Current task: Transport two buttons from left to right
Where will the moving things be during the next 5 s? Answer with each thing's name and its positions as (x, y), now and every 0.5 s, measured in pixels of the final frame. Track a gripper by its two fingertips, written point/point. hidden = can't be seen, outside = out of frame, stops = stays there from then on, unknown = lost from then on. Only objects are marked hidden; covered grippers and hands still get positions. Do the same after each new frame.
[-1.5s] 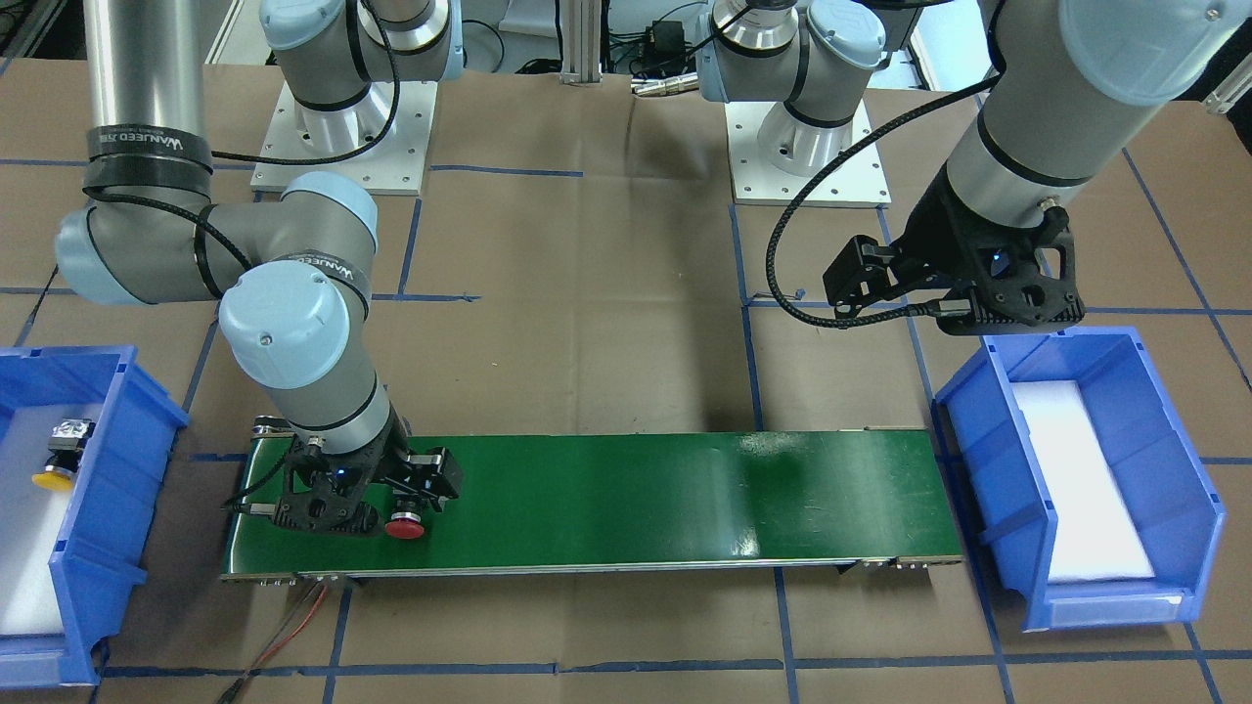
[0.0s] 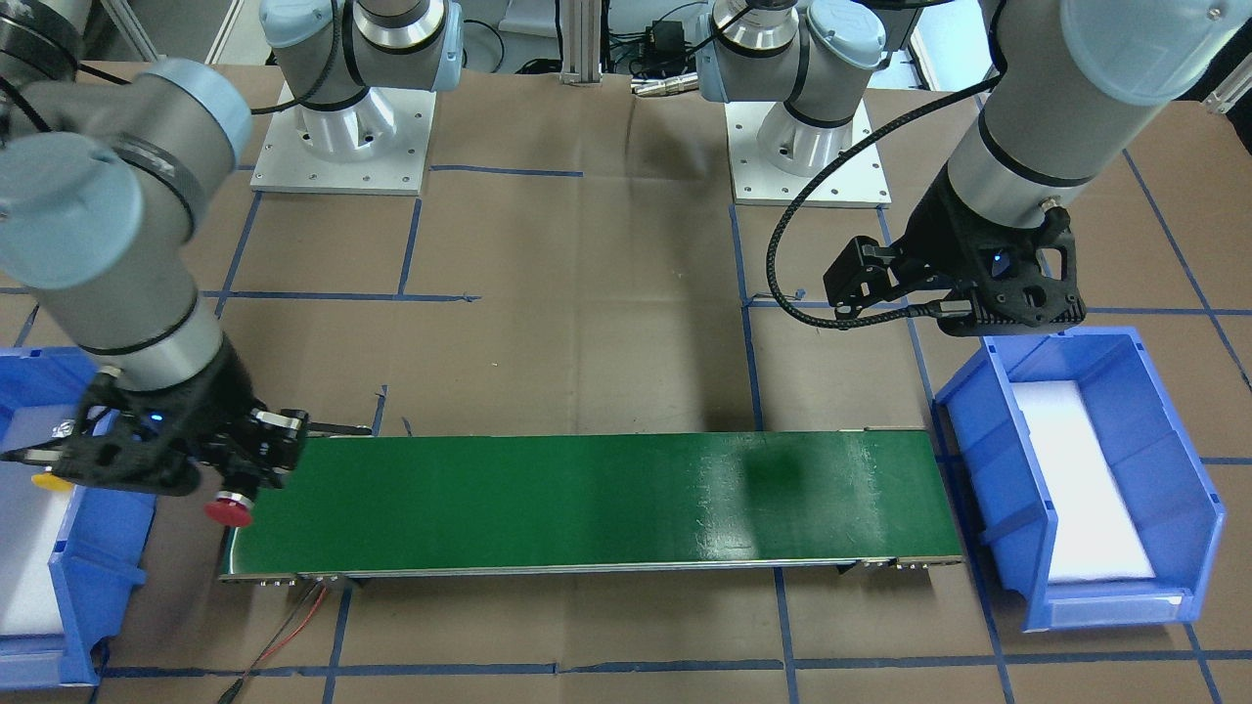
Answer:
red push button: (233, 501) hidden hidden hidden (18, 567) stops
robot's right gripper: (290, 483)/(249, 480) (19, 477)/outside outside (27, 555)/outside (61, 550)/(24, 555) (66, 549)/outside (55, 538)/outside (2, 462)/outside (161, 416)/(50, 413) (341, 354)/(230, 352) (387, 292)/(280, 289)

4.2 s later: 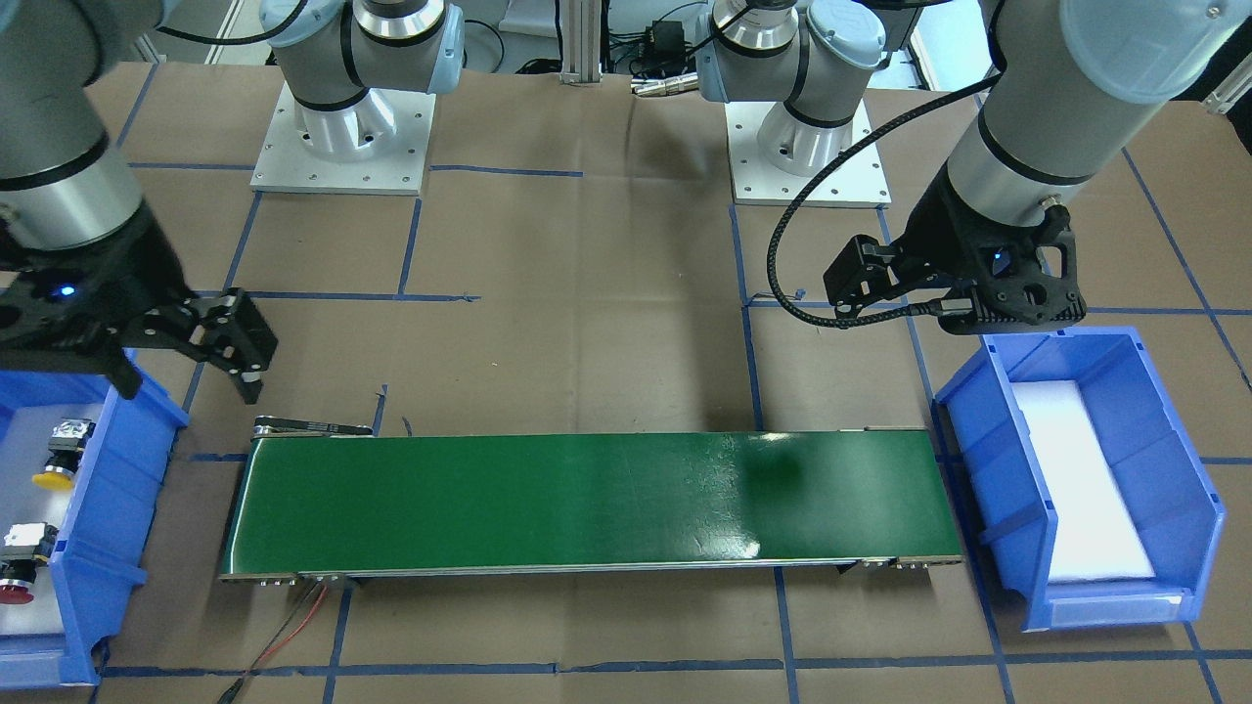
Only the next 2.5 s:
robot's right gripper: (248, 400)/(137, 396) (373, 329)/(263, 328) (387, 273)/(282, 269) (374, 249)/(271, 243) stops

